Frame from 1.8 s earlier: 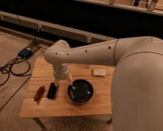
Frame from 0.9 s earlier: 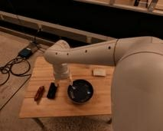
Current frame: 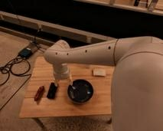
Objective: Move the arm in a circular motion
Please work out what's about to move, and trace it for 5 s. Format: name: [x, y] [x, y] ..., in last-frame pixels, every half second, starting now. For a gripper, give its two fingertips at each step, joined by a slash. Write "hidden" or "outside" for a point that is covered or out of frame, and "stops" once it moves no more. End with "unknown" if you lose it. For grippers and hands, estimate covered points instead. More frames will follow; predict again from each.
robot's right gripper: [57, 87]/[73, 85] [57, 87]/[73, 85] [57, 87]/[73, 85] [57, 87]/[73, 85] [57, 87]/[73, 85] [57, 87]/[73, 85] [57, 87]/[73, 85] [57, 87]/[73, 85] [57, 87]/[73, 85] [57, 87]/[73, 85] [67, 83]/[83, 83]

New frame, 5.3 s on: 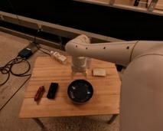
robot's right gripper: [72, 79]/[87, 80] [77, 72]/[91, 73] [69, 68]/[82, 67] [56, 70]/[69, 68] [44, 79]/[59, 74] [49, 84]/[65, 80] [68, 81]/[83, 80] [79, 73]/[94, 73] [72, 67]/[86, 66] [57, 67]/[71, 64] [44, 76]/[58, 71]

